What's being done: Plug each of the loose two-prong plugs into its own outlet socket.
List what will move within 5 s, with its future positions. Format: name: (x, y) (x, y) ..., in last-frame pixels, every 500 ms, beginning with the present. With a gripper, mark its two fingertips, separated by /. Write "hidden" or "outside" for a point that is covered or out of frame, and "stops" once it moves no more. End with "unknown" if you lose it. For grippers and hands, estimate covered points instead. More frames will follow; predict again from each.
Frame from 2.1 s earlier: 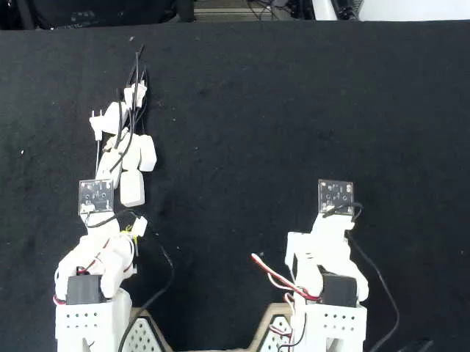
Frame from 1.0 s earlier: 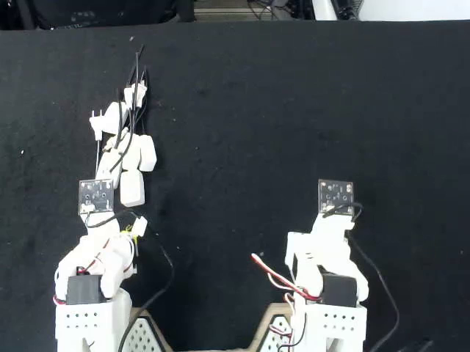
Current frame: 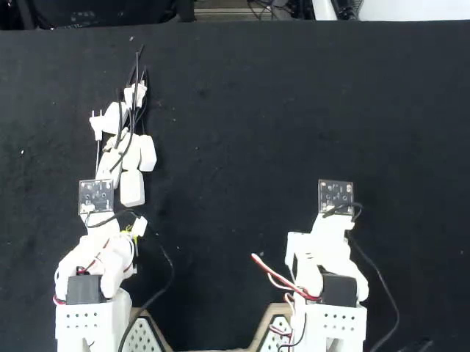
white outlet socket with black cord: (132, 186) (132, 186) (132, 186) (132, 186) (132, 186) (132, 186) (131, 186) (125, 189) (113, 206) (108, 191) (106, 167)
left gripper: (107, 224)/(115, 224) (90, 220)/(97, 219) (61, 201)/(71, 197) (62, 182)/(80, 179) (82, 169)/(110, 169) (119, 186)/(146, 184) (119, 187)/(145, 185) (113, 189)/(137, 190) (102, 203)/(124, 207) (98, 187)/(120, 191) (95, 164)/(117, 168)
right gripper: (316, 225)/(325, 225) (316, 225)/(325, 225) (309, 208)/(322, 208) (302, 178)/(325, 176) (297, 148)/(332, 141) (255, 173)/(276, 167) (253, 180)/(275, 172) stops

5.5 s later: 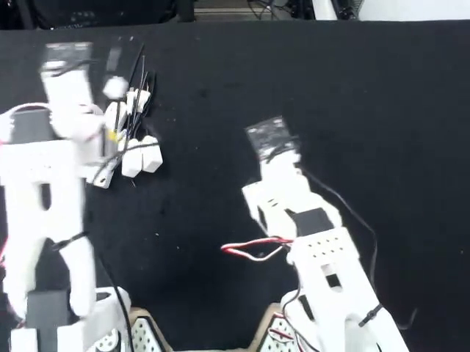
white outlet socket with black cord: (104, 143) (178, 189) (200, 201) (217, 205) (230, 206) (228, 206) (223, 207) (217, 208) (217, 208) (217, 208) (206, 208)
left gripper: (92, 141)/(115, 144) (162, 176)/(184, 181) (175, 183)/(194, 187) (197, 191)/(210, 195) (215, 184)/(228, 188) (216, 187)/(229, 190) (213, 192)/(226, 196) (210, 197)/(222, 201) (191, 178)/(204, 181) (214, 183)/(225, 184) (170, 179)/(181, 180)
right gripper: (256, 181)/(278, 174) (300, 171)/(323, 170) (304, 170)/(327, 170) (311, 170)/(334, 171) (314, 170)/(338, 172) stops

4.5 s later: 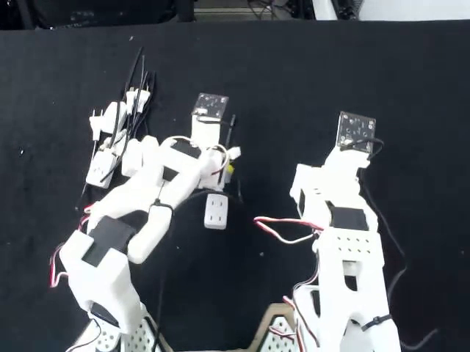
white outlet socket with black cord: (217, 208) (206, 208) (219, 204) (228, 202) stops
white outlet socket with black cord: (102, 168) (102, 168) (102, 168) (102, 168) (102, 168) (98, 167) (79, 166) (67, 171) (63, 172) stops
white outlet socket with black cord: (115, 116) (115, 116) (115, 116) (115, 116) (115, 116) (113, 115) (105, 114) (106, 114) (110, 111) stops
white two-prong plug with cord: (97, 128) (97, 128) (97, 128) hidden hidden hidden (85, 128) (85, 128) (85, 128) hidden hidden
white two-prong plug with cord: (131, 100) (131, 100) (131, 100) (131, 100) (131, 100) (130, 99) (125, 94) (127, 102) stops
white two-prong plug with cord: (142, 99) hidden (142, 99) (142, 99) (142, 99) (139, 98) (129, 95) (139, 98) stops
left gripper: (214, 183)/(225, 184) (170, 179)/(181, 180) (194, 205)/(207, 208) (172, 189)/(185, 191) (113, 151)/(127, 152) (100, 142)/(114, 140) (65, 131)/(79, 128) (70, 120)/(83, 116) (76, 127)/(94, 124) (74, 118)/(89, 115) (77, 109)/(88, 107)
right gripper: (316, 170)/(339, 172) (316, 170)/(339, 172) (329, 162)/(353, 165) (317, 164)/(341, 166) (288, 176)/(311, 173) (281, 180)/(303, 177) stops

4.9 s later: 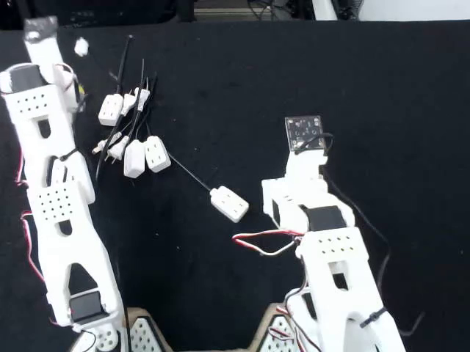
white two-prong plug with cord: hidden hidden hidden (248, 183) (278, 204) (273, 207) hidden (273, 207) hidden hidden (272, 210)
left gripper: (70, 106)/(81, 104) (103, 120)/(115, 120) (136, 133)/(148, 135) (239, 183)/(256, 190) (269, 202)/(289, 212) (174, 182)/(191, 185) (160, 188)/(177, 190) stops
right gripper: (281, 180)/(303, 177) (294, 177)/(317, 176) (308, 175)/(332, 175) (357, 186)/(380, 190) (366, 198)/(389, 204) (300, 202)/(322, 199) (273, 209)/(294, 203) (268, 203)/(286, 205) (280, 190)/(289, 185) (283, 194)/(286, 184) (273, 215)/(278, 205)

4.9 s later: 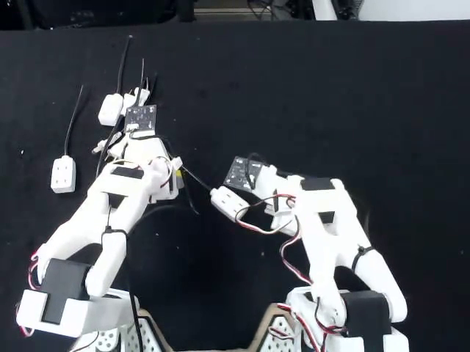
white two-prong plug with cord: (272, 210) hidden hidden hidden hidden (200, 201) (222, 191) (233, 197) (230, 207) (231, 209) (233, 212)
white two-prong plug with cord: (141, 98) (141, 98) (141, 98) (141, 98) (141, 98) (141, 98) (141, 98) (141, 98) hidden hidden (132, 93)
left gripper: (160, 188)/(177, 191) (160, 189)/(177, 191) (154, 184)/(177, 186) (144, 177)/(175, 176) (142, 175)/(176, 170) (142, 174)/(179, 167) (146, 172)/(180, 170) (153, 165)/(183, 165) (153, 155)/(176, 157) (160, 157)/(181, 159) (168, 159)/(186, 161)
right gripper: (272, 216)/(278, 206) (273, 211)/(279, 202) (247, 207)/(254, 198) (198, 205)/(206, 197) (184, 208)/(192, 199) (193, 205)/(202, 197) (215, 195)/(225, 187) (227, 202)/(237, 194) (226, 211)/(235, 204) (227, 214)/(236, 206) (229, 216)/(238, 209)

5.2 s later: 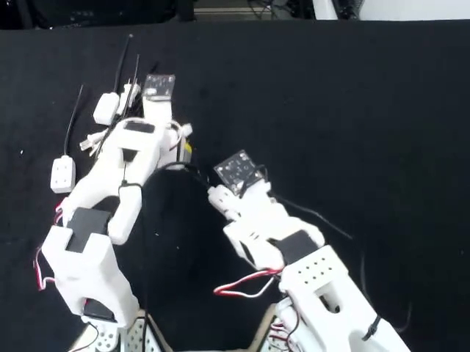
white outlet socket with black cord: (225, 202) (227, 211) (227, 213) (227, 212) (228, 210) stops
white two-prong plug with cord: (234, 213) (256, 207) hidden (236, 214) (248, 207) (246, 201) (245, 200) (248, 199) (247, 199) stops
left gripper: (170, 160)/(188, 161) (159, 181)/(178, 182) (154, 182)/(173, 183) (153, 198)/(172, 198) (140, 205)/(159, 207) (137, 210)/(156, 211) stops
right gripper: (230, 217)/(239, 210) (251, 210)/(261, 204) (239, 217)/(247, 210) (233, 218)/(242, 211) (243, 210)/(253, 203) (242, 203)/(251, 198) (240, 201)/(250, 197) (243, 198)/(253, 195) (242, 197)/(252, 195) (240, 195)/(251, 194) (238, 196)/(250, 196)

